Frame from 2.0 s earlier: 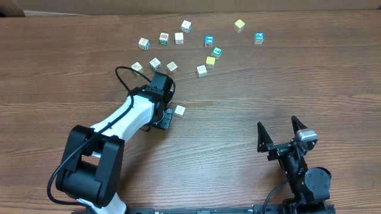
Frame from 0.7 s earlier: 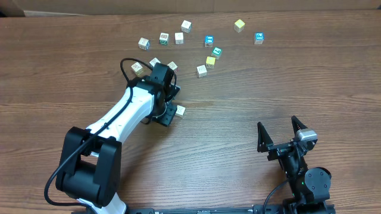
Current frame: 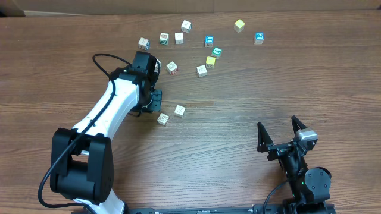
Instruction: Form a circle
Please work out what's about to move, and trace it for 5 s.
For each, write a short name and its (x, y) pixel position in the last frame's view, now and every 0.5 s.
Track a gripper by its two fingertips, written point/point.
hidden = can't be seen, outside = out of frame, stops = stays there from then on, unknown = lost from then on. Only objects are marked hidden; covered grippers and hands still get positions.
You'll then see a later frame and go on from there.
robot's left gripper: (150, 108)/(150, 108) (154, 113)/(154, 113) (161, 114)/(161, 114) (157, 120)/(157, 120) (158, 128)/(158, 128) (160, 127)/(160, 127) (165, 131)/(165, 131) (164, 130)/(164, 130) (165, 126)/(165, 126) (162, 127)/(162, 127) (157, 116)/(157, 116)

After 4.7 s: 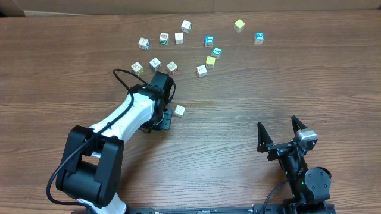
robot's left gripper: (158, 125)/(158, 125) (158, 113)/(158, 113) (161, 111)/(162, 111) (163, 110)/(163, 110) (163, 109)/(164, 109) (163, 109)/(164, 109) (164, 109)/(164, 109) (164, 109)/(164, 109) (165, 108)/(165, 108) (161, 111)/(161, 111) (163, 111)/(163, 111)

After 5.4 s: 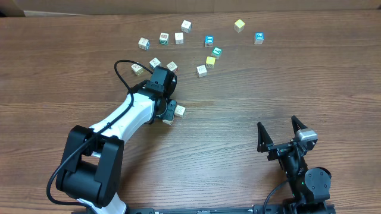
robot's left gripper: (163, 111)/(163, 111) (160, 111)/(160, 111) (156, 126)/(156, 126) (160, 126)/(160, 126) (161, 127)/(161, 127) (162, 126)/(162, 126) (162, 127)/(162, 127) (163, 125)/(163, 125) (163, 128)/(163, 128) (149, 104)/(149, 104) (121, 92)/(121, 92)

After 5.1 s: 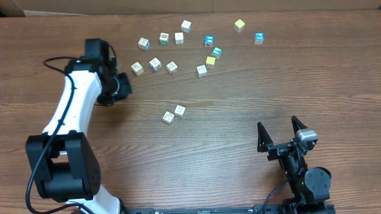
robot's left gripper: (125, 95)/(125, 95) (178, 107)/(178, 107) (186, 125)/(186, 125) (179, 123)/(179, 123) (179, 123)/(179, 123) (178, 123)/(178, 123) (177, 122)/(177, 122) (176, 121)/(176, 121) stops

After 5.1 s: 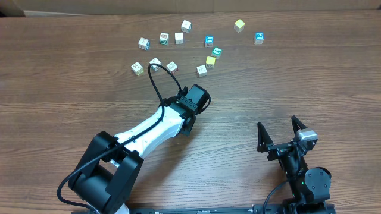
robot's left gripper: (174, 120)/(174, 120) (163, 91)/(163, 91) (95, 96)/(101, 93) (86, 109)/(109, 93) stops
robot's right gripper: (261, 124)/(291, 117) (261, 124)/(291, 117) (261, 124)/(291, 117) (261, 124)/(291, 117) (261, 123)/(290, 116) (284, 108)/(319, 105) (272, 25)/(309, 29) (231, 26)/(260, 29) (202, 46)/(215, 45) (196, 67)/(211, 65) (198, 74)/(212, 72)

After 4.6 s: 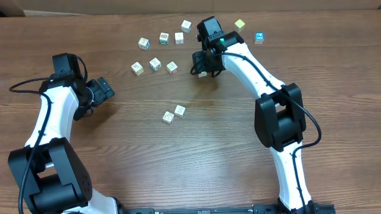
robot's right gripper: (197, 68)/(211, 66) (198, 74)/(212, 72) (197, 71)/(209, 69) (191, 71)/(215, 68) (195, 70)/(209, 68) (196, 71)/(209, 69) (198, 70)/(207, 69) (199, 71)/(206, 70) (200, 71)/(206, 70) (200, 71)/(206, 70) (205, 70)/(211, 70)

